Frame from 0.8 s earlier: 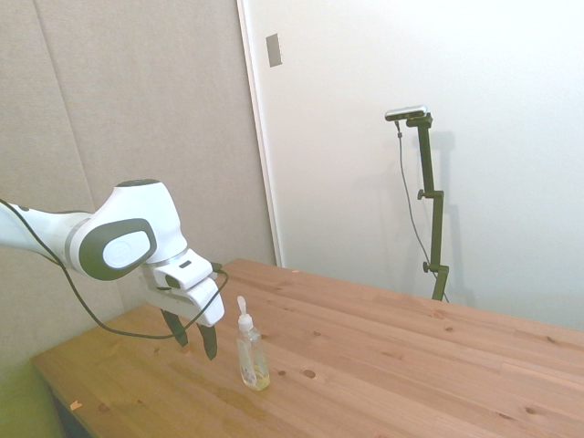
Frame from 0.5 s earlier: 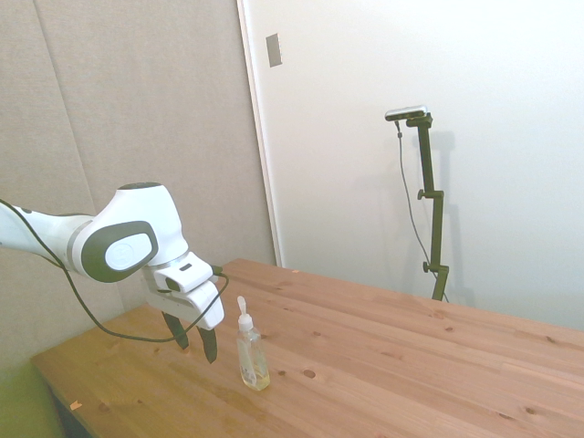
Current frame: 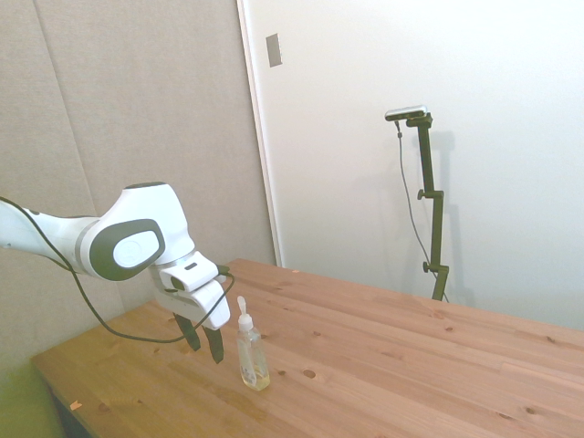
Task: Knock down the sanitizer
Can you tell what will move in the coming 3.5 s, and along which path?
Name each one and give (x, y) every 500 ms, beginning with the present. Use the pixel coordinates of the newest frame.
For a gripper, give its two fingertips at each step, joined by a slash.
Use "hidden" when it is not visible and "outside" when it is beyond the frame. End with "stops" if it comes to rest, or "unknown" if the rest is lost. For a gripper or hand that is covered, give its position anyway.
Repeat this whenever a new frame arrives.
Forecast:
clear sanitizer pump bottle: (252, 353) (252, 353) (254, 352) (288, 352) (297, 352) stops
gripper: (219, 356)/(197, 344) (228, 357)/(214, 348) (237, 352)/(235, 350) (262, 346)/(262, 346) (302, 326)/(302, 326) (301, 321)/(301, 321) (293, 325)/(290, 323) (274, 336)/(260, 327)

